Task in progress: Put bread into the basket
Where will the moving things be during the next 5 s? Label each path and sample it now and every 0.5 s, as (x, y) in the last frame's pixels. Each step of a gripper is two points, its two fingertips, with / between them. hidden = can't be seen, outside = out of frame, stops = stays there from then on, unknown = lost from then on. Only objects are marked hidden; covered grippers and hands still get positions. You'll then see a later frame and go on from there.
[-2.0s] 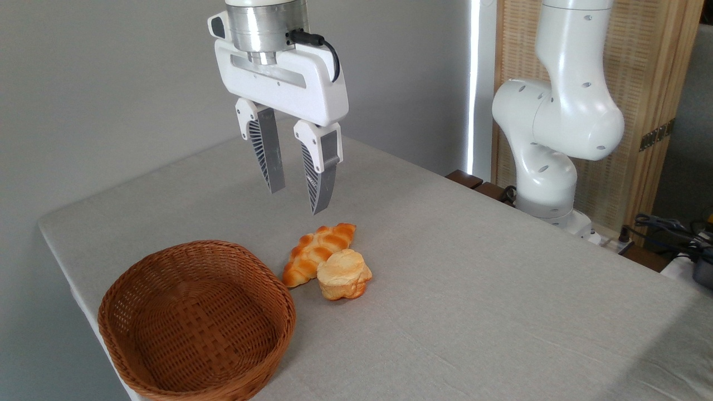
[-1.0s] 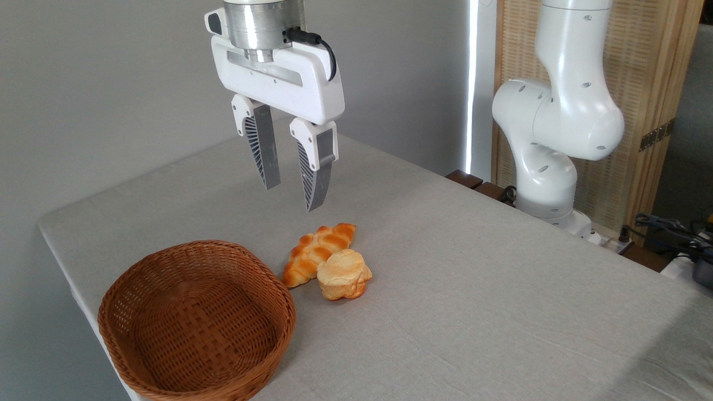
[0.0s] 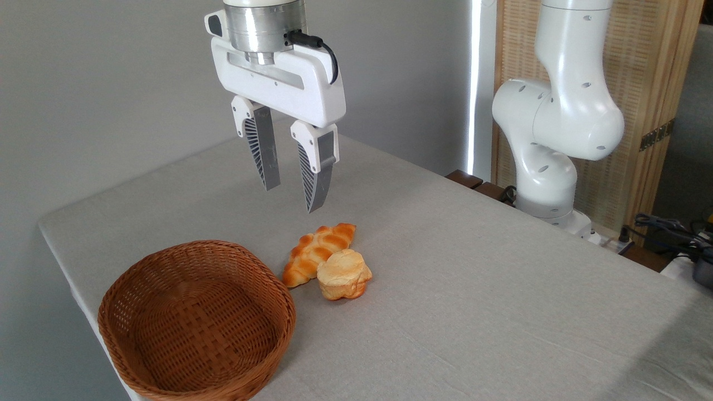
round golden bread bun: (344, 275) (344, 275) (344, 275) (344, 275) (344, 275) (342, 273) (341, 271) (335, 268) (320, 262) (297, 258) (242, 260)
robot gripper: (273, 188)/(314, 211) (272, 188)/(314, 211) (289, 208)/(329, 231) (310, 233)/(347, 257) (327, 253)/(360, 277) (333, 262)/(363, 284) (332, 262)/(361, 284) (326, 259)/(351, 278) (312, 250)/(332, 265) (290, 244)/(306, 256) (237, 246)/(252, 262)

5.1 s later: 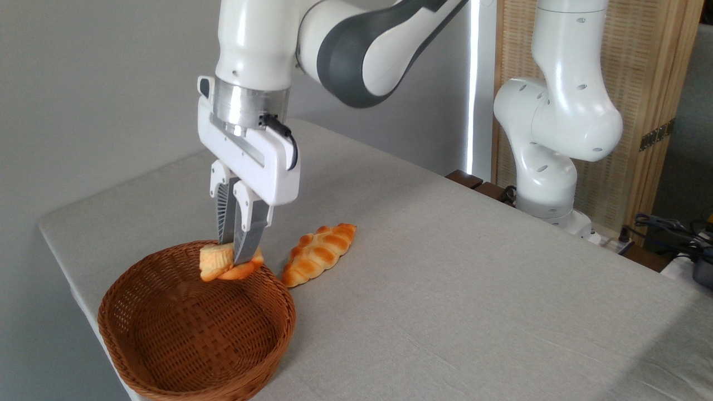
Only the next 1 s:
round golden bread bun: (231, 261) (227, 316) (226, 336)
robot gripper: (226, 246)/(242, 263) (214, 252)/(238, 278) (230, 212)/(261, 241)

